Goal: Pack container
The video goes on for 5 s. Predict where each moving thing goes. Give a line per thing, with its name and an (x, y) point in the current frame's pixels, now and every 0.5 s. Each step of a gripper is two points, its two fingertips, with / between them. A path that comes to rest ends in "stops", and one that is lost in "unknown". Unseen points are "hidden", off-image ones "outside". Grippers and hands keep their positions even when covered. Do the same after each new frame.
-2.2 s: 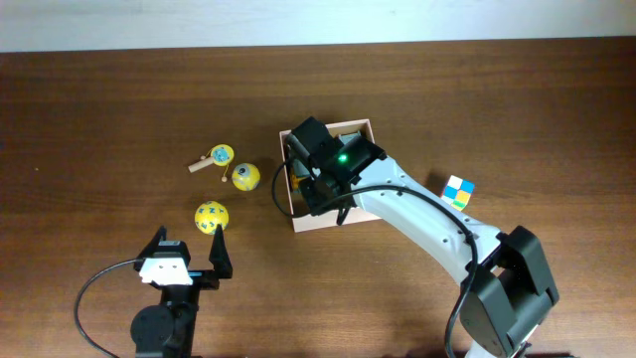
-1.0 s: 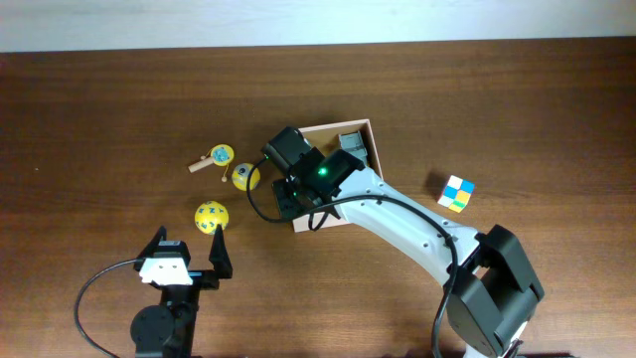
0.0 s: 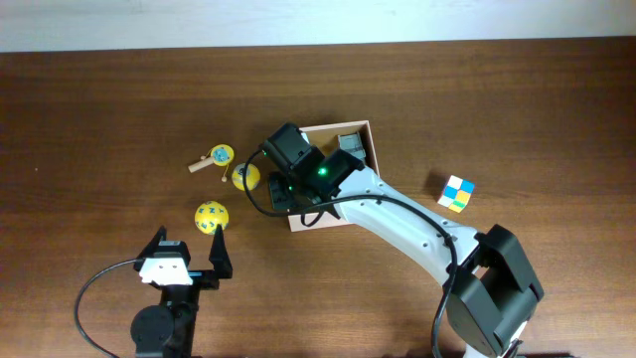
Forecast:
robot's right gripper: (285, 190)/(285, 190) (297, 189)/(297, 189) (293, 201)/(293, 201) (284, 195)/(284, 195) (281, 191)/(281, 191) (316, 175)/(319, 176) (421, 130)/(462, 144) (433, 165)/(469, 178) (438, 180)/(472, 192) (438, 191)/(469, 203) (446, 187)/(464, 194)

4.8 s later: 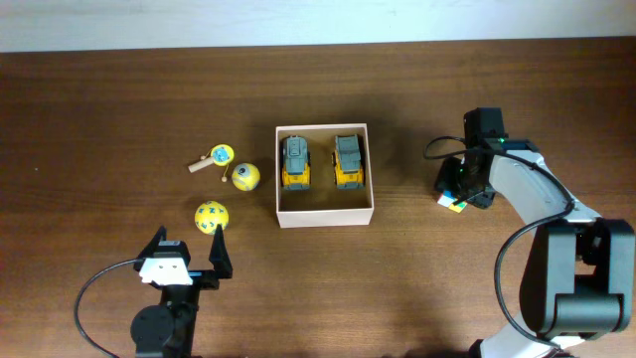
multicoloured puzzle cube: (455, 194) (452, 194) (449, 188) (432, 148) (358, 145) hidden hidden hidden (324, 168) stops
robot's right gripper: (442, 186)/(468, 197) (446, 187)/(463, 194) (440, 181)/(458, 188) (429, 135)/(447, 140) (342, 147)/(358, 144) (309, 160)/(328, 156) (311, 156)/(330, 154) (310, 157)/(328, 155) (314, 157)/(336, 156) (311, 157)/(336, 155) (320, 127)/(352, 125)

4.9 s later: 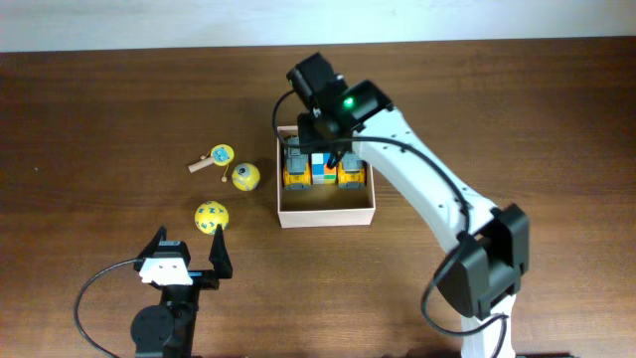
yellow ball with blue letters: (212, 217) (212, 217) (212, 217) (212, 217) (212, 217) (212, 217) (212, 217) (214, 217) (216, 217) (223, 213) (249, 201)
robot's left gripper: (165, 228)/(217, 226) (165, 228)/(217, 226) (165, 228)/(217, 226) (175, 238)/(226, 239) (158, 212)/(213, 209) (188, 216)/(233, 215) (193, 210)/(234, 210) (195, 220)/(238, 220) (202, 223)/(232, 223) (208, 222)/(226, 222) (206, 195)/(226, 195)
robot's right gripper: (310, 139)/(338, 137) (413, 103)/(464, 117) (454, 109)/(505, 132) stops

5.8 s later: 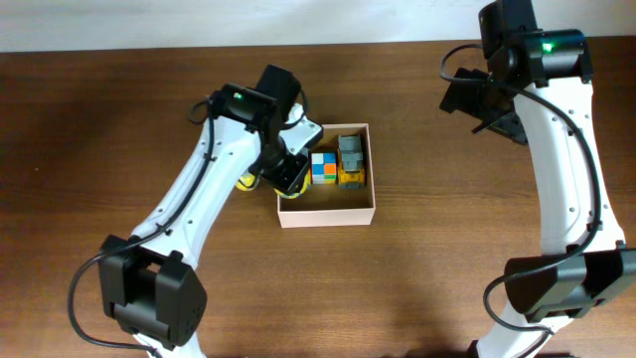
yellow ball with blue letters: (290, 181) (291, 185) (292, 188) hidden (290, 201) stops
robot's left gripper: (281, 178)/(298, 188) (282, 180)/(298, 191) (280, 182)/(304, 198) (281, 161)/(308, 179) (275, 168)/(303, 187) (267, 161)/(297, 178) (227, 134)/(262, 135) (224, 166)/(258, 164) (228, 178)/(260, 177) (231, 176)/(262, 174) (234, 187)/(262, 185)

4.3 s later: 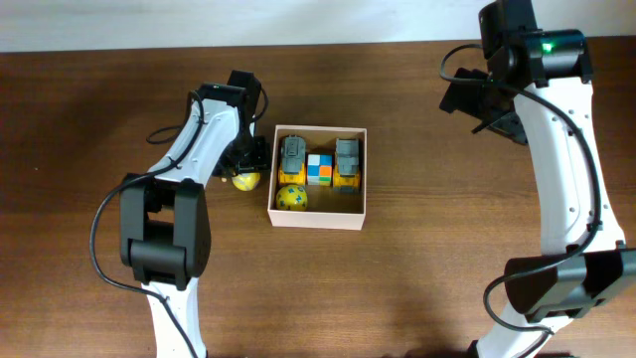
small yellow and grey ball: (245, 177) (245, 177) (245, 177) (243, 158) (253, 143) hidden (330, 196) (327, 200) (323, 205) stops
robot's left gripper: (231, 176)/(262, 174) (233, 180)/(262, 179) (238, 186)/(257, 185) (236, 173)/(255, 173) (240, 143)/(261, 145) (309, 169)/(326, 181) (315, 170)/(336, 190) (317, 166)/(339, 187) (268, 133)/(299, 141) (204, 122)/(239, 125) (188, 141)/(223, 151)

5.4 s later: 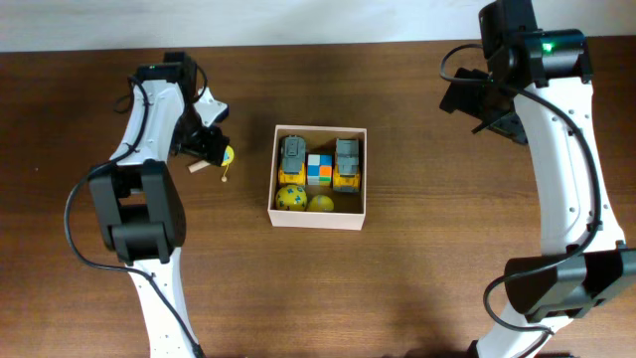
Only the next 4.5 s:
yellow rattle drum with wooden handle: (215, 159) (215, 159) (214, 160) (212, 161) (212, 161) (212, 159) (212, 154) (213, 145) hidden (208, 146)
robot's left gripper: (191, 153)/(222, 165) (199, 161)/(222, 173) (201, 169)/(223, 170) (228, 178)/(251, 179) (230, 176)/(253, 176) (206, 179)/(229, 176) (193, 166)/(216, 162) (200, 162)/(204, 161) (215, 166)/(243, 161) (231, 154)/(259, 152)

